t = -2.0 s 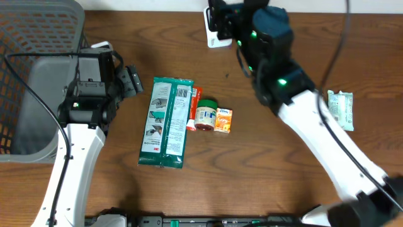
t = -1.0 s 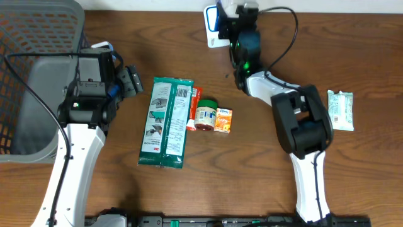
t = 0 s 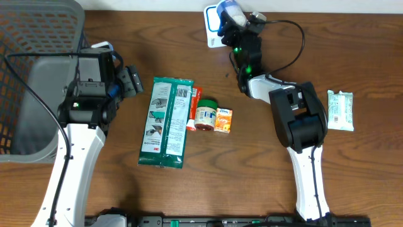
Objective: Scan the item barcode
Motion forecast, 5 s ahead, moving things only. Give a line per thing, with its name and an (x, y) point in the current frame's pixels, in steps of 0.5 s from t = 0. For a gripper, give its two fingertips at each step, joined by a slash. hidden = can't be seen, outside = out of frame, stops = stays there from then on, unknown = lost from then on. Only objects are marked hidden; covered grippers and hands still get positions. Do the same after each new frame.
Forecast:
white tub with blue label: (231, 13) (232, 13) (234, 8) (274, 37) (309, 70) (317, 108) (328, 106) (351, 113) hidden hidden hidden
mint green wipes packet: (341, 111) (341, 111) (341, 111) (341, 111) (341, 111) (341, 111) (349, 115) (371, 124) stops
robot's right gripper: (226, 13)/(241, 20) (226, 13)/(242, 20) (226, 6)/(243, 11) outside (307, 78)/(334, 82) (308, 102)/(331, 107) (319, 99)/(340, 105) (343, 104)/(368, 117) (349, 91)/(378, 106) (306, 62)/(335, 74) (219, 94)/(240, 94)

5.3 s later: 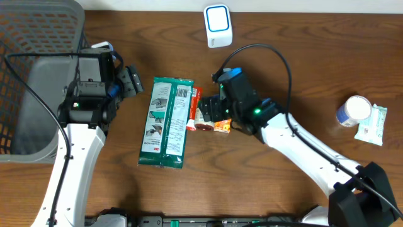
jar with green lid: (206, 115) (206, 115) (206, 115) (207, 115) (208, 115) (208, 115) (211, 117) (213, 111) (230, 103) (255, 113) (264, 120)
small orange tissue pack: (223, 120) (223, 120) (223, 120) (224, 122) (225, 124) (227, 125) (231, 125) stops
robot's right gripper: (200, 105)/(222, 101) (201, 84)/(228, 82) (194, 98)/(220, 98) (195, 106)/(220, 105) (194, 107)/(216, 107) (199, 111)/(219, 110) (202, 108)/(218, 107) (204, 103)/(221, 102) (222, 86)/(242, 84) (247, 104)/(266, 101) (251, 114)/(277, 110)

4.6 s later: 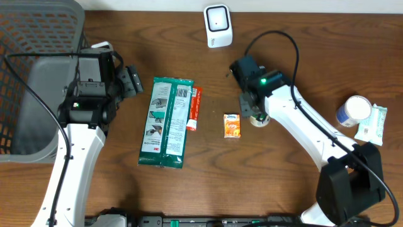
jar with green lid: (260, 116) (264, 120) (264, 120) (264, 120) (265, 120) (267, 119) (261, 90) (251, 42) hidden hidden (217, 7)
robot's right gripper: (250, 108)/(269, 105) (250, 115)/(278, 111) (252, 104)/(283, 104) (248, 116)/(276, 116) (253, 119)/(276, 118) (257, 121)/(274, 119) (253, 98)/(271, 96) (240, 47)/(261, 44) (221, 2)/outside outside (211, 7)/(227, 5)

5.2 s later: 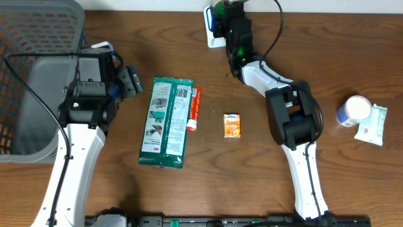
jar with green lid: (221, 9) (222, 12) (220, 4) (248, 33) (286, 73) (320, 109) (338, 135) (345, 146) stops
robot's right gripper: (214, 7)/(231, 5) (215, 10)/(231, 8) outside outside (289, 54)/(312, 55) (313, 106)/(334, 112) (338, 133)/(352, 147) (344, 135)/(355, 151) (340, 130)/(360, 155) (340, 102)/(366, 124) (274, 95)/(303, 103)

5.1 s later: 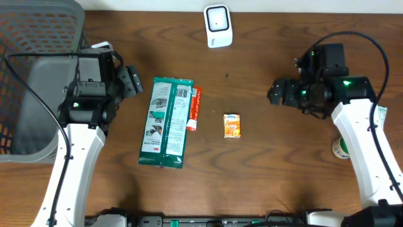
small orange tissue pack: (232, 125) (232, 125) (232, 125) (232, 125) (232, 125) (233, 125) (231, 122) (223, 113) (209, 104) (195, 102) hidden
robot's left gripper: (105, 81)/(134, 73) (112, 85)/(139, 77) (180, 108)/(200, 107) (205, 124)/(225, 127) (206, 125)/(226, 127) (215, 128)/(233, 130) (228, 128)/(229, 129) (217, 103)/(218, 103) (206, 108)/(207, 108) (186, 99)/(187, 99) (175, 73)/(177, 73)
robot's right gripper: (270, 93)/(300, 100) (282, 93)/(312, 101) (293, 98)/(322, 109) stops

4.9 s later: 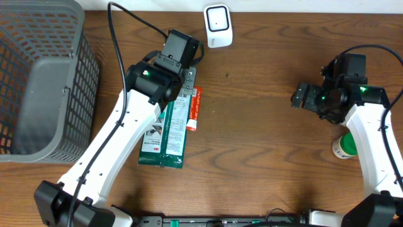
robot's left gripper: (176, 74)/(178, 74) (172, 71)/(173, 72) (176, 71)/(177, 72) (181, 71)/(182, 71) (199, 44)/(200, 44) (221, 17)/(221, 18) (212, 23)/(212, 24) (216, 15)/(216, 16) (214, 15)/(214, 16) (211, 14)/(211, 15) (211, 8)/(211, 9)

